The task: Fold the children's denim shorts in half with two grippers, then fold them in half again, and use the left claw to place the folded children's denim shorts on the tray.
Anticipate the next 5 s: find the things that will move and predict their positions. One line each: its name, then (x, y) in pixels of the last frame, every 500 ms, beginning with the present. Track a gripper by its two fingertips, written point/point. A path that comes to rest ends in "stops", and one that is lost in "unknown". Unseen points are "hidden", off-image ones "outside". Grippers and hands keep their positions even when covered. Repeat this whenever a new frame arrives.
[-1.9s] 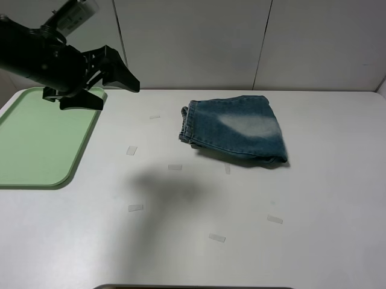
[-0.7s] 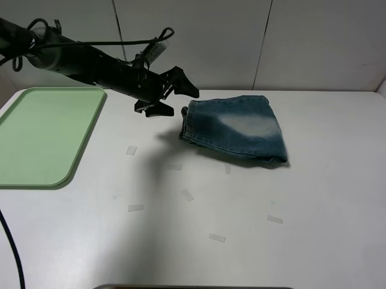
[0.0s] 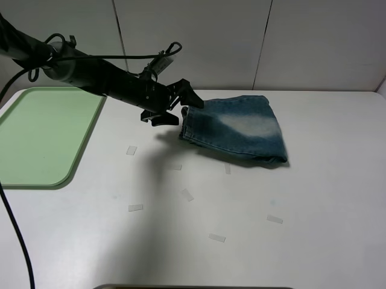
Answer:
folded denim shorts: (234, 128) (235, 128) (236, 128) (232, 129) (206, 132) (156, 131) (108, 127) (90, 121) (80, 117) (65, 118) (49, 120)
black left gripper: (203, 107)/(179, 123) (203, 112)/(186, 123) (204, 118)/(194, 124) (198, 121)/(193, 124) (171, 121)/(167, 123) (128, 114)/(124, 116) (94, 104)/(90, 107) (81, 96)/(76, 99) (76, 89)/(71, 91) (54, 96)/(49, 99) (36, 97)/(31, 100)

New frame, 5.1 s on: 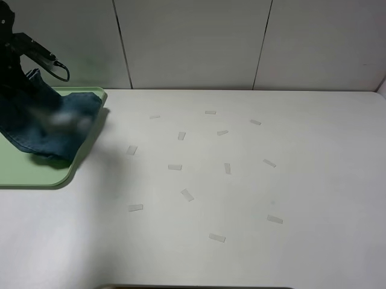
folded denim shorts: (45, 120) (39, 120) (37, 121) (37, 124) (38, 127) stops
black left gripper: (33, 97)/(28, 100) (30, 97)/(25, 100) (29, 97)/(24, 100) (27, 103)/(14, 107) (22, 108)/(2, 111) (23, 91)/(0, 94) (27, 67)/(0, 71) outside outside outside outside

